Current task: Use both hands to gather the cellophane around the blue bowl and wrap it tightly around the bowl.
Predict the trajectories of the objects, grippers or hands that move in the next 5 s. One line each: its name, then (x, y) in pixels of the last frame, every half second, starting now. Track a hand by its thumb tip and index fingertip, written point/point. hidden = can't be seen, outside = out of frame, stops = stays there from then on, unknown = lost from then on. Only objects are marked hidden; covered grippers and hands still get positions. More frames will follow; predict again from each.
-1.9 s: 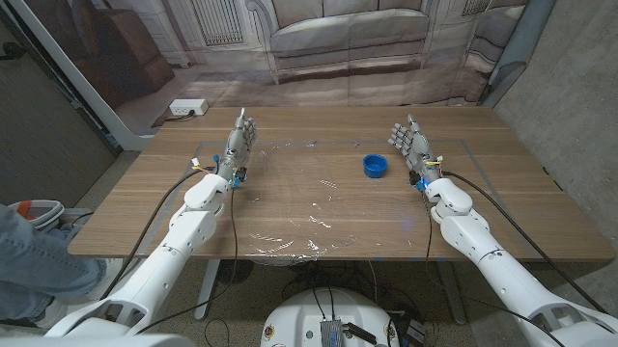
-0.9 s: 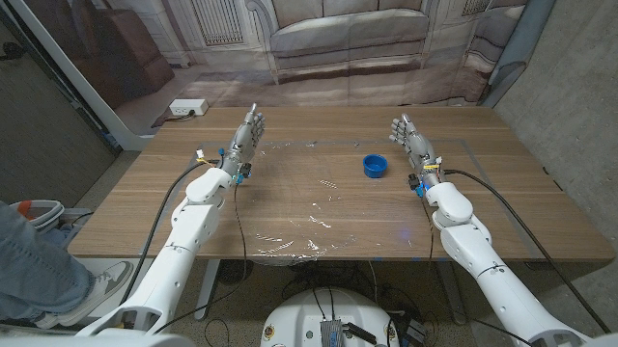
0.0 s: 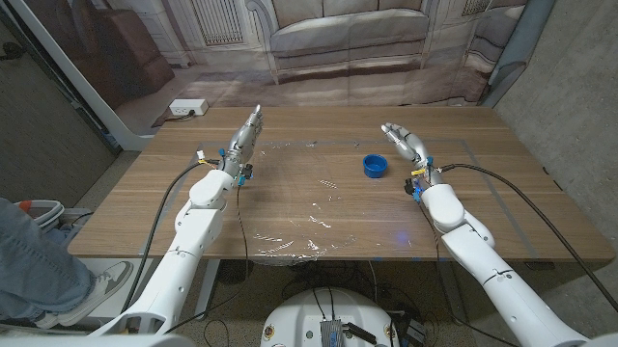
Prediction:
blue bowl: (375, 166) (375, 166) (375, 166) (375, 166) (375, 166) (375, 166) (375, 166) (372, 164) (370, 163) (365, 158) (350, 159)
left robot hand: (259, 105)/(261, 114) (260, 105)/(261, 114) (258, 107)/(261, 115) (254, 108)/(258, 115) (249, 108)/(255, 115) (242, 108)/(251, 115) (239, 110)/(248, 118) (242, 111)/(250, 119) (245, 113)/(253, 120) (241, 114)/(247, 120) (235, 116)/(241, 123)
right robot hand: (382, 126)/(387, 123) (373, 138)/(384, 128) (368, 144)/(383, 131) (365, 152)/(379, 135) (363, 159)/(373, 138) (361, 163)/(371, 143) (362, 169)/(372, 149) (362, 169)/(370, 149) (361, 170)/(369, 149) (355, 167)/(359, 146) (341, 169)/(344, 145)

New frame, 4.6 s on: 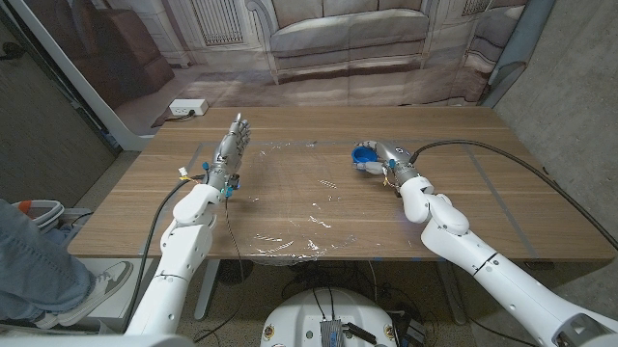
blue bowl: (364, 157) (347, 160) (328, 169) (309, 178) (294, 186) (291, 192) (292, 197) stops
left robot hand: (239, 114)/(245, 120) (234, 117)/(239, 123) (232, 119)/(238, 126) (230, 122)/(237, 128) (229, 125)/(236, 130) (228, 125)/(236, 131) (230, 124)/(238, 131) stops
right robot hand: (353, 166)/(356, 145) (338, 170)/(341, 146) (320, 180)/(321, 154) (303, 190)/(302, 163) (288, 199)/(285, 172) (284, 205)/(281, 178) (287, 209)/(283, 182) (289, 208)/(285, 182) (291, 208)/(287, 181) (291, 208)/(287, 179) (295, 207)/(290, 176)

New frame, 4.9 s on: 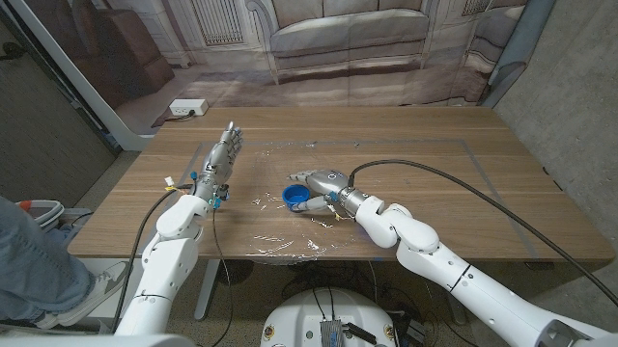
left robot hand: (232, 121)/(238, 128) (235, 115)/(241, 120) (238, 110)/(243, 116) (240, 105)/(245, 112) (241, 104)/(246, 111) (249, 98)/(255, 104) (251, 98)/(257, 104) (252, 98)/(258, 104) (249, 99)/(255, 106) stops
right robot hand: (293, 208)/(288, 177) (304, 202)/(301, 171) (310, 206)/(309, 173) (316, 210)/(316, 176) (316, 225)/(318, 192) (317, 242)/(316, 208) (319, 256)/(315, 222) (320, 267)/(314, 235) (315, 267)/(311, 241) (314, 264)/(310, 244) (313, 258)/(312, 249)

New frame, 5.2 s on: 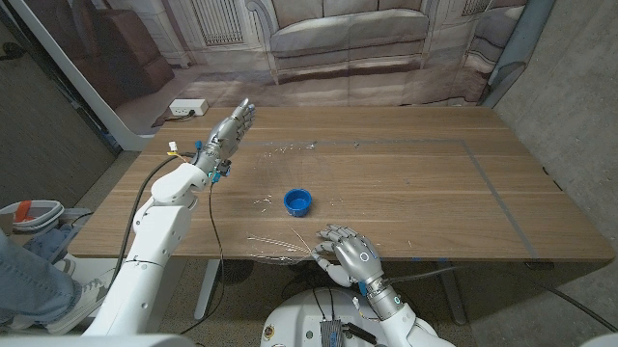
clear cellophane sheet: (302, 202) (302, 201) (300, 199) (299, 197) (297, 195) (295, 192) (294, 189) stops
left robot hand: (247, 98)/(253, 105) (246, 102)/(252, 109) (251, 107)/(254, 114) (256, 112)/(256, 120) (258, 115)/(256, 124) (255, 117)/(253, 125) stops
right robot hand: (313, 254)/(313, 252) (313, 247)/(314, 243) (308, 234)/(309, 229) (303, 221)/(304, 215) (299, 208)/(300, 203) (297, 197)/(296, 191) (297, 191)/(297, 186) (297, 188)/(298, 183) (297, 186)/(298, 180) (295, 185)/(297, 174) (294, 178)/(300, 166)

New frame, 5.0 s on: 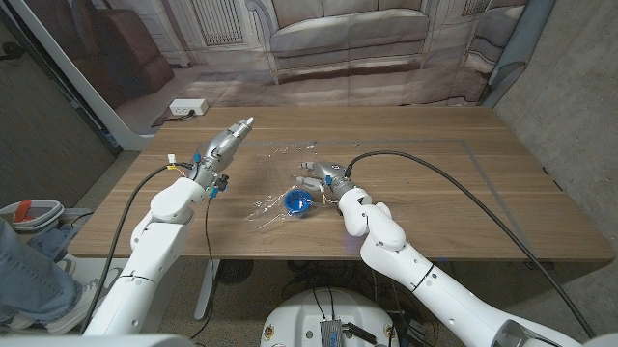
left robot hand: (252, 118)/(251, 125) (258, 131)/(251, 129) (265, 144)/(250, 133) (270, 161)/(252, 142) (272, 182)/(256, 158) (275, 203)/(260, 174) (276, 211)/(262, 181) (279, 216)/(270, 186) (283, 215)/(275, 188) (288, 215)/(280, 190) (293, 213)/(286, 190)
right robot hand: (294, 178)/(300, 166) (299, 181)/(304, 164) (304, 183)/(308, 161) (308, 189)/(310, 164) (312, 202)/(310, 175) (315, 214)/(310, 186) (313, 216)/(312, 190) (311, 218)/(312, 194) (310, 220)/(307, 196) stops

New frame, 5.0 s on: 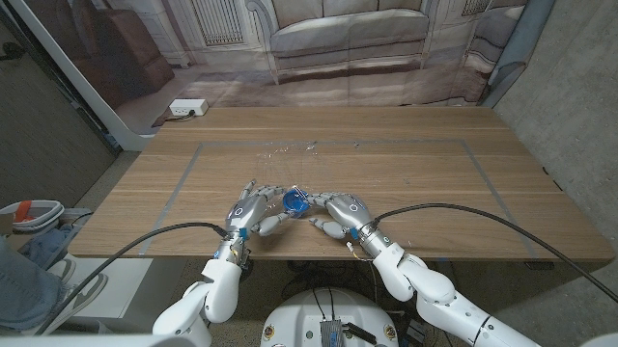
blue bowl: (295, 202) (295, 201) (300, 202) (300, 202) (300, 199) (299, 194) (298, 192) (296, 188) (295, 184) stops
left robot hand: (293, 213)/(286, 190) (295, 213)/(288, 193) (295, 212)/(289, 194) (290, 205)/(291, 192) (287, 191)/(290, 185) (286, 180)/(284, 176) (282, 174)/(279, 171) (280, 168)/(274, 164) stops
right robot hand: (310, 220)/(305, 198) (310, 218)/(306, 198) (313, 213)/(310, 196) (309, 208)/(308, 195) (306, 201)/(307, 190) (307, 193)/(310, 183) (309, 189)/(311, 180) (313, 182)/(314, 175) (314, 177)/(316, 172) (314, 174)/(318, 168) (312, 173)/(315, 166)

